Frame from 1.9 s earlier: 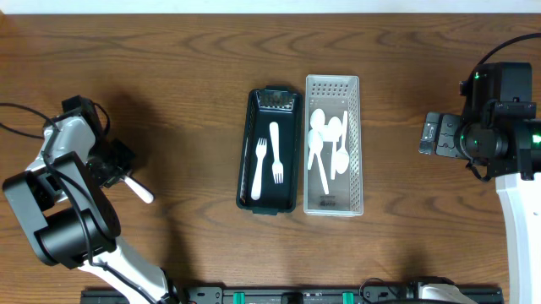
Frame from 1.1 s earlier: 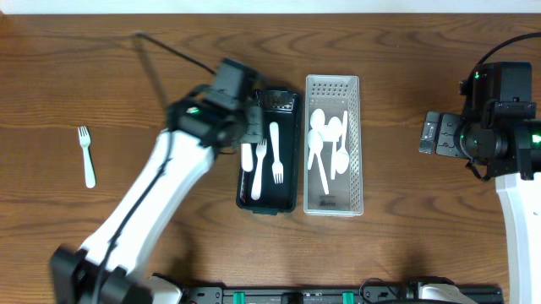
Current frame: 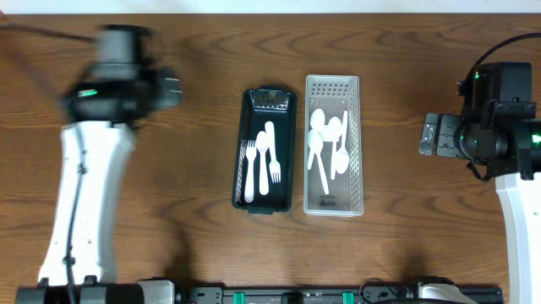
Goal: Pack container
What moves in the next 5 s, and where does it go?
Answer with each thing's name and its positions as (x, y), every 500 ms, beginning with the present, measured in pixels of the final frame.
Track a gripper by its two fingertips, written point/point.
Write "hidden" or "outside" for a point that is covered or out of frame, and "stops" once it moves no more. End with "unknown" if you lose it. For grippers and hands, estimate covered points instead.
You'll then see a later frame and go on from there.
pale green plastic fork: hidden (86, 157) (86, 157) (86, 157) (86, 157) (89, 156) (92, 152) (119, 125) (196, 130) (265, 146) (262, 155)
robot's left gripper: (124, 97)/(160, 86) (69, 137)/(98, 119) (59, 159)/(93, 141) (70, 154)/(103, 141) (78, 158)/(108, 147) (89, 155)/(97, 152) (92, 153)/(94, 152) (114, 116)/(116, 116) (229, 111)/(232, 111) (268, 141)/(270, 142) (249, 136)/(279, 149)

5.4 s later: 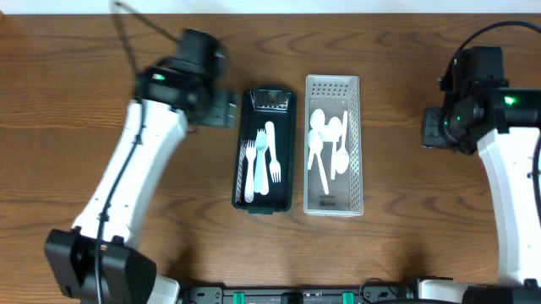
robot's left gripper: (187, 108)/(226, 113) (191, 139)/(214, 139) (208, 145)/(220, 144) (232, 150)/(244, 150) (230, 148)/(242, 149) (172, 124)/(206, 122) (128, 110)/(175, 107) (128, 167)/(178, 167) (136, 177)/(185, 179) stops
robot's right gripper: (428, 134)/(448, 137) (407, 142)/(407, 142) (371, 151)/(371, 151) (362, 152)/(363, 152) (363, 151)/(364, 150) (394, 117)/(398, 117) (423, 98)/(430, 98) (415, 184)/(456, 194) (412, 188)/(459, 203) (412, 188)/(459, 203) (424, 204)/(471, 219)

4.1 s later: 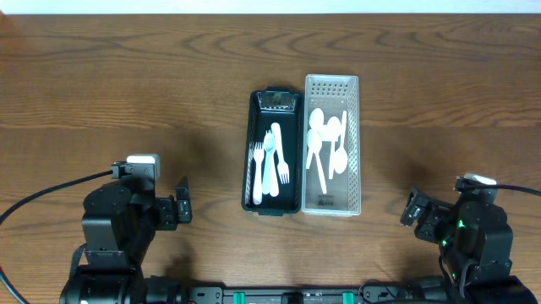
robot's left gripper: (136, 177)/(185, 179) (136, 177)/(185, 179) (136, 177)/(185, 180) (136, 177)/(185, 180) (136, 178)/(185, 180) (136, 178)/(185, 180) (136, 177)/(185, 180) (129, 184)/(180, 187) (136, 172)/(185, 174) (146, 169)/(192, 173) (147, 170)/(193, 173)
robot's right gripper: (412, 188)/(459, 203) (412, 188)/(459, 204) (430, 206)/(478, 221) (418, 162)/(467, 167) (388, 170)/(434, 168) stops

